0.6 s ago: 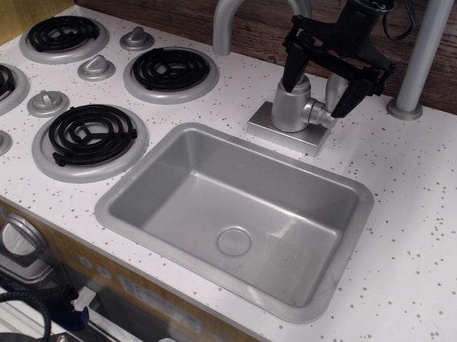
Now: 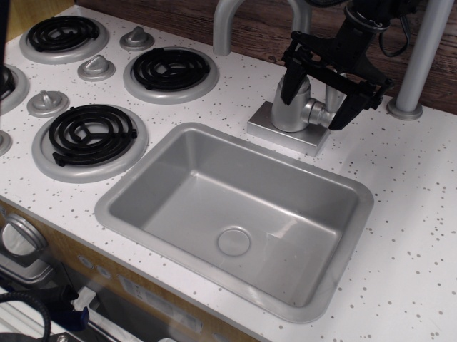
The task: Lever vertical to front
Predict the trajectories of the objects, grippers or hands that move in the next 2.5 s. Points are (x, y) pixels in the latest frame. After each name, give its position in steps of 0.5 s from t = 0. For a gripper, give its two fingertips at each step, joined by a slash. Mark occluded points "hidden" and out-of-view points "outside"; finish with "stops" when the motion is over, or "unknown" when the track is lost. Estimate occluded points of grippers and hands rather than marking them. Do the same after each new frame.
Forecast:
silver faucet lever: (333, 98) (333, 98) (332, 101) (329, 106) (326, 112) (319, 131)
black robot gripper: (286, 103)/(333, 128) (304, 85)/(351, 110) (314, 80)/(358, 103) (312, 92)/(347, 110) (311, 104)/(336, 117) (309, 133)/(321, 139)

